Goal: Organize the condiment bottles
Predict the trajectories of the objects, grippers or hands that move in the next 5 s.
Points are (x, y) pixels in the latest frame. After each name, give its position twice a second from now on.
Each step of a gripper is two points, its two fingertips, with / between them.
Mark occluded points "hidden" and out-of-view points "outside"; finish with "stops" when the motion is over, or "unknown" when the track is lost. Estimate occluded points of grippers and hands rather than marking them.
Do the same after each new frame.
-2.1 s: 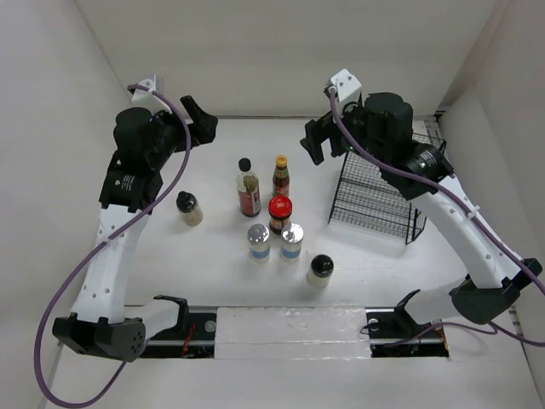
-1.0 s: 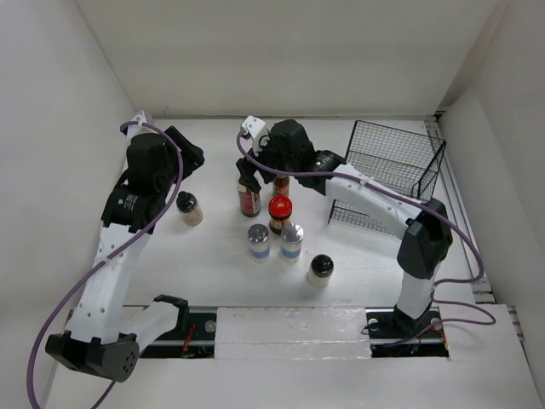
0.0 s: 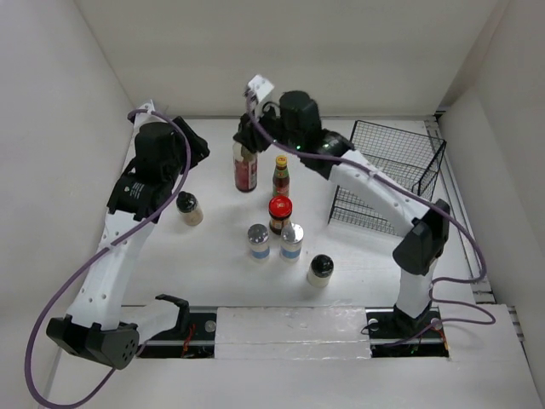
tall red-label bottle with black cap: (245, 163) (311, 117) (376, 116) (378, 118) (374, 127) (367, 149) stops
sauce bottle with yellow cap: (281, 178) (281, 178) (281, 178) (281, 178) (281, 178) (281, 178) (281, 178) (281, 178) (280, 174) (336, 120) (413, 83)
robot's left gripper: (188, 151)/(204, 141) (201, 141)/(218, 133) (208, 137)/(225, 130) (210, 138)/(226, 131) (213, 139)/(228, 132) (216, 139)/(231, 132) (222, 136)/(226, 134) (218, 143)/(231, 137) (216, 143)/(228, 138) (216, 143)/(228, 138) (220, 145)/(232, 140)
robot's right gripper: (235, 134)/(243, 126) (349, 28)/(363, 22) (370, 73)/(382, 70) (382, 74)/(394, 71) (373, 94)/(384, 92) (361, 122)/(382, 119) (349, 108)/(350, 107) (275, 175)/(293, 158) (273, 173)/(283, 165) (306, 99)/(321, 90) (427, 64)/(449, 63)

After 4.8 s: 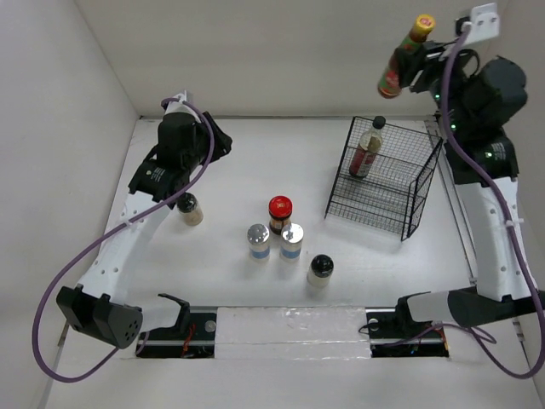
sauce bottle with yellow cap: (404, 58) (423, 116) (417, 131) (406, 155) (398, 166) (392, 168) stops
dark jar with red lid: (280, 215) (280, 215) (280, 215) (280, 215) (280, 215) (280, 215) (280, 215) (280, 215) (280, 214) (285, 188) (339, 147)
robot's left gripper: (218, 144)/(230, 139) (222, 145)/(234, 140) (222, 145)/(234, 140) (222, 148)/(234, 143) (222, 153)/(234, 148) (223, 155)/(234, 150) (221, 154)/(233, 149) (203, 141)/(228, 132) (194, 132)/(220, 122) (197, 132)/(221, 123) (204, 139)/(228, 130)
robot's right gripper: (397, 47)/(419, 42) (423, 101)/(441, 102) (418, 114)/(434, 115) (407, 138)/(422, 140) (398, 155)/(412, 156) (398, 150)/(419, 153) (343, 145)/(349, 142) (277, 214)/(296, 195) (272, 217)/(290, 199) (274, 197)/(289, 183) (338, 126)/(360, 117)

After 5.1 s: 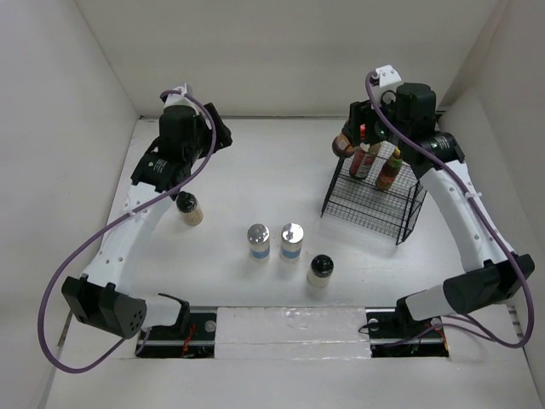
dark jar with red lid: (350, 140) (360, 158) (360, 174) (355, 180) stops
blue-label shaker with silver lid: (291, 242) (291, 242) (291, 242) (291, 242) (291, 242) (291, 242) (294, 234) (308, 188) (378, 158) (393, 171) (390, 178)
robot's left gripper: (205, 139)/(228, 131) (208, 140)/(231, 132) (211, 140)/(234, 131) (213, 140)/(235, 132) (226, 135)/(229, 134) (220, 143)/(235, 137) (219, 148)/(234, 142) (219, 146)/(234, 141) (225, 140)/(240, 134) (233, 141)/(250, 137) (233, 143)/(250, 139)
robot's right gripper: (344, 128)/(366, 120) (354, 145)/(376, 139) (353, 166)/(374, 161) (344, 170)/(370, 165) (331, 166)/(332, 166) (290, 243)/(302, 217) (283, 245)/(294, 224) (299, 192)/(314, 177) (377, 144)/(400, 140) (389, 162)/(411, 159) (383, 168)/(404, 167)

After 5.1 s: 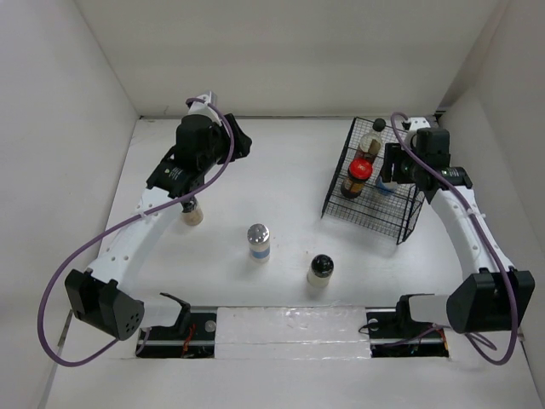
blue-label shaker with silver lid: (389, 180) (383, 187) stops
blue-label shaker with silver lid: (259, 242) (259, 242) (259, 242) (259, 242) (260, 240) (293, 202) (372, 146) (419, 174) (415, 182) (405, 192) (404, 193)
robot's left gripper: (233, 144)/(250, 140) (233, 147)/(250, 143) (234, 147)/(247, 144) (220, 125)/(236, 120) (213, 128)/(235, 121) (224, 129)/(247, 124) (252, 136)/(274, 135) (254, 143)/(276, 143) (254, 149)/(276, 148) (254, 150)/(276, 149) (259, 149)/(268, 149)
robot's right gripper: (381, 172)/(401, 171) (372, 178)/(398, 178) (379, 160)/(381, 160) (270, 233)/(281, 207) (254, 247)/(259, 221) (267, 212)/(275, 195) (395, 126)/(420, 121) (421, 151)/(446, 153) (413, 164)/(436, 167) (402, 180)/(422, 183) (406, 162)/(425, 164)

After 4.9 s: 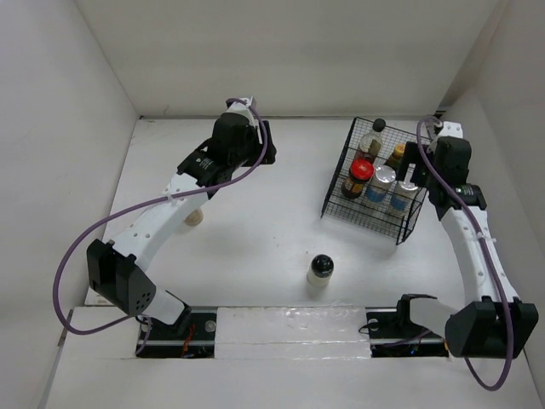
white spice jar with black cap: (320, 270) (320, 270) (320, 270) (320, 270) (324, 258) (347, 204) (354, 189) (351, 196) (349, 202) stops
robot's left gripper: (255, 150)/(274, 149) (255, 145)/(265, 145) (236, 139)/(253, 136) (234, 147)/(250, 144) (235, 151)/(252, 148) (238, 149)/(254, 146) (238, 148)/(254, 145) (239, 147)/(256, 143) (236, 122)/(259, 116) (186, 87)/(214, 71) (172, 106)/(199, 89)
robot's right gripper: (402, 168)/(433, 173) (335, 205)/(344, 197) (318, 262)/(325, 244) (318, 270)/(325, 256) (322, 254)/(326, 246) (345, 181)/(353, 176) (360, 171)/(368, 167) (352, 185)/(359, 182) (334, 187)/(359, 177) (263, 188)/(268, 182) (187, 205)/(196, 184)

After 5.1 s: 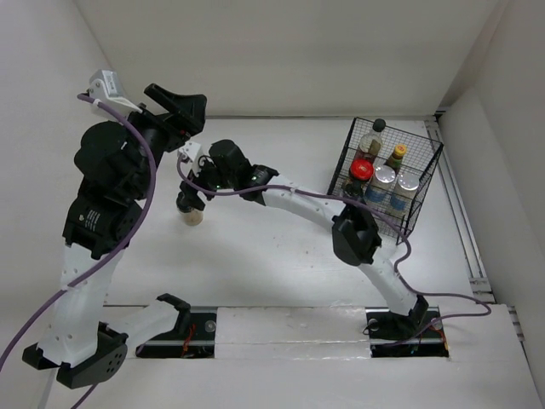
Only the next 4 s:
beige spice jar with black cap: (190, 209) (190, 209) (215, 212) (293, 207) (378, 204) (389, 205) (385, 211) (384, 215) (383, 216)
robot's left gripper: (176, 111)/(203, 95) (187, 129)/(214, 116) (184, 130)/(212, 117) (217, 119)/(250, 108) (239, 131)/(271, 123) (241, 149)/(272, 143) (237, 149)/(268, 144) (233, 135)/(266, 130) (217, 111)/(252, 105)
robot's right gripper: (181, 203)/(191, 181) (176, 201)/(183, 188) (197, 204)/(201, 197) (323, 165)/(331, 158) (381, 182)/(391, 180) (390, 177)/(400, 177) (385, 198)/(396, 198) (384, 176)/(418, 175) (412, 141)/(456, 127)

